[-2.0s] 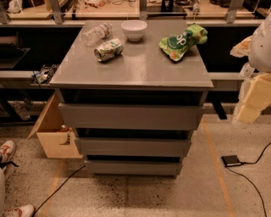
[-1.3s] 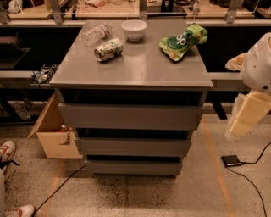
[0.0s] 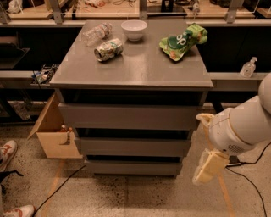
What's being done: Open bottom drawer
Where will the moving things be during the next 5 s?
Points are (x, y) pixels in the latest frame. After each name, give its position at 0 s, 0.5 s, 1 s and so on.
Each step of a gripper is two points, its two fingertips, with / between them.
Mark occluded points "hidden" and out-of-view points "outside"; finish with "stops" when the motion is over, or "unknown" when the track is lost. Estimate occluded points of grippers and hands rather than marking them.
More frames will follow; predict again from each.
robot gripper: (196, 117)/(196, 183) (184, 130)/(185, 191) (171, 144)/(174, 199) (170, 150)/(172, 202) (170, 155)/(171, 205) (172, 161)/(173, 208) (173, 167)/(175, 210) (173, 169)/(173, 209) (174, 170)/(171, 209) (169, 170)/(168, 207) (165, 168)/(164, 204)

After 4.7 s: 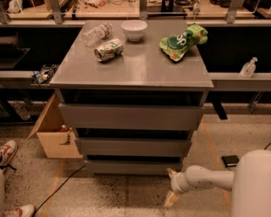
gray drawer: (133, 166) (133, 166) (133, 166) (133, 166) (133, 166) (133, 166) (133, 169) (133, 174) (133, 181) (133, 178) (133, 178)
robot gripper: (168, 169)/(166, 206) (164, 167)/(163, 203) (161, 164)/(160, 200) (158, 161)/(157, 196) (155, 159)/(154, 192) (151, 159)/(151, 188) (151, 166)/(151, 185) (153, 177)/(153, 186) (157, 189)/(156, 197) (156, 184)/(156, 192) (156, 184)/(156, 192)

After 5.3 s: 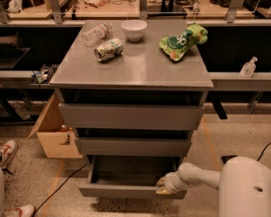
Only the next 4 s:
gray drawer: (133, 178) (133, 179) (133, 181) (133, 182) (133, 183) (133, 185) (132, 188) stops
robot gripper: (156, 184)/(156, 192) (160, 186)/(159, 195) (163, 192)/(162, 201) (163, 193)/(163, 202) (163, 195)/(163, 204) (165, 198)/(164, 208) (166, 203)/(166, 213) (168, 203)/(167, 212) (169, 202)/(168, 211)

